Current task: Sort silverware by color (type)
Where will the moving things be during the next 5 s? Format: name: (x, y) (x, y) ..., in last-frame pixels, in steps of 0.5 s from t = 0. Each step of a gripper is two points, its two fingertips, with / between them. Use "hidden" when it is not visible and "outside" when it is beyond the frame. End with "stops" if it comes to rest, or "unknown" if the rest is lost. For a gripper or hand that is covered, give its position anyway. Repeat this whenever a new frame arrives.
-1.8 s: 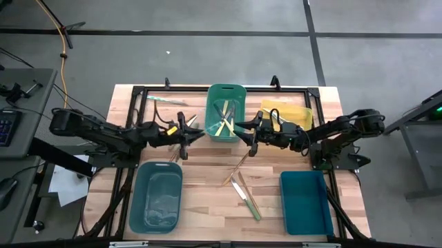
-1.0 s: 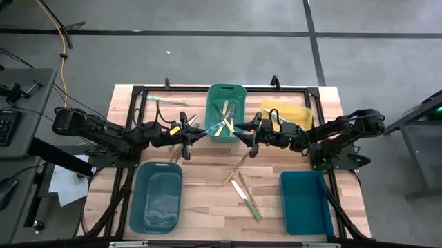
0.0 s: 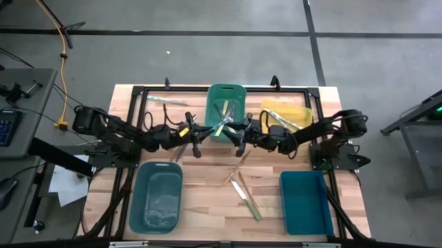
teal patterned knife: (213, 129) (214, 130) (215, 130) (215, 131) (237, 127) (259, 123) (271, 123) (277, 125) (283, 127) stops
robot's left gripper: (215, 129)/(215, 130) (218, 131)/(218, 132) (219, 131)/(219, 132) (217, 127)/(219, 133) (205, 128)/(207, 138) (186, 124)/(188, 133) stops
robot's right gripper: (222, 130)/(224, 123) (220, 127)/(222, 121) (220, 127)/(221, 125) (221, 127)/(221, 126) (230, 128)/(231, 126) (262, 123)/(263, 121) (275, 117)/(276, 116) (275, 104)/(276, 103) (276, 112)/(277, 111) (276, 115)/(277, 114) (271, 118)/(273, 116)

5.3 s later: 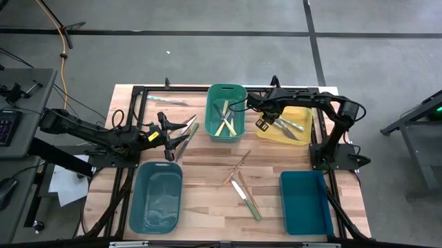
robot's left gripper: (188, 126)/(190, 135) (187, 125)/(190, 133) (190, 133)/(191, 143) (190, 133)/(191, 142) (189, 130)/(191, 139) (189, 130)/(191, 139) (180, 113)/(185, 120) (166, 90)/(173, 95) (159, 94)/(165, 98) (159, 95)/(163, 101) (169, 91)/(170, 91)
robot's right gripper: (271, 119)/(274, 116) (266, 119)/(270, 115) (244, 134)/(244, 129) (234, 136)/(235, 130) stops

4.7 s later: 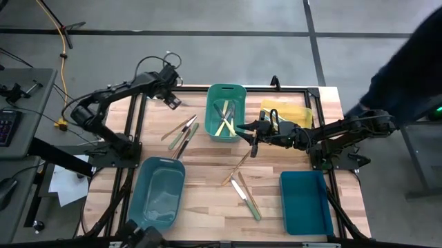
teal patterned knife: (168, 101) (168, 101) (168, 101) (168, 101) (168, 101) (168, 101) (168, 101) (168, 101) (169, 102) (173, 107) (177, 113)
robot's left gripper: (165, 93)/(169, 97) (164, 97)/(164, 97) (161, 99)/(161, 99) (161, 99)/(161, 99) (167, 102)/(167, 102) (178, 108)/(178, 108) (179, 101)/(179, 101) (179, 97)/(179, 97) (178, 105)/(178, 105) (191, 117)/(191, 117) (190, 110)/(190, 110)

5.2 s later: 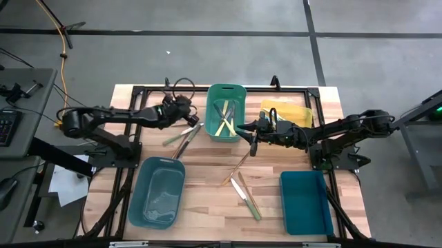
teal patterned knife: (178, 115) (180, 117) (180, 118) (180, 118) (181, 118) (178, 115) (180, 94) (184, 91) (185, 109) (195, 119) (205, 130)
robot's left gripper: (189, 105)/(189, 105) (180, 106)/(183, 110) (175, 112)/(176, 118) (172, 115)/(172, 122) (172, 118)/(172, 119) (170, 117)/(170, 117) (171, 96)/(172, 97) (178, 94)/(179, 95) (190, 118)/(191, 119) (197, 126)/(198, 127) (209, 133)/(209, 134)
robot's right gripper: (235, 132)/(237, 127) (235, 132)/(237, 127) (235, 132)/(237, 127) (235, 132)/(237, 127) (235, 132)/(237, 127) (235, 132)/(237, 127) (235, 132)/(237, 127) (235, 132)/(237, 128) (235, 130)/(236, 126) (230, 130)/(231, 125) (212, 135)/(213, 130)

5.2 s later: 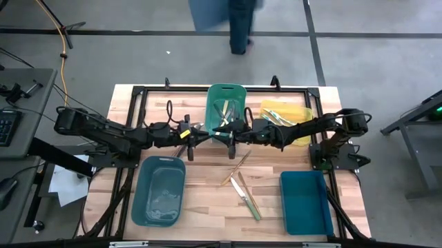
teal patterned knife: (208, 134) (212, 135) (215, 136) (234, 132) (257, 127) (266, 125) (274, 124) (279, 125) (280, 127) stops
robot's left gripper: (212, 135)/(212, 136) (216, 137)/(217, 138) (216, 135)/(217, 138) (205, 130)/(206, 135) (189, 125)/(189, 130) stops
robot's right gripper: (212, 135)/(213, 130) (211, 138)/(212, 133) (212, 136)/(212, 135) (224, 134)/(224, 133) (249, 124)/(250, 123) (262, 119)/(262, 118) (266, 110)/(266, 109) (285, 114)/(286, 113) (286, 126)/(286, 125) (282, 130)/(283, 129) (282, 130)/(284, 128)

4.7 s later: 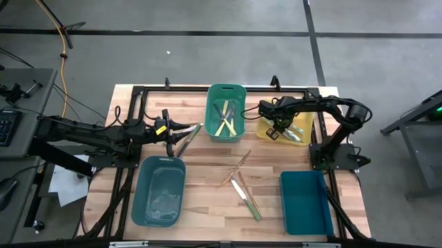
robot's left gripper: (191, 127)/(191, 132) (191, 127)/(191, 132) (191, 127)/(191, 132) (191, 127)/(191, 132) (191, 127)/(191, 132) (191, 127)/(191, 132) (185, 117)/(188, 120) (186, 119)/(189, 122) stops
robot's right gripper: (281, 130)/(283, 128) (282, 128)/(285, 125) (268, 112)/(270, 110) (248, 125)/(248, 121) (243, 129)/(243, 125) stops

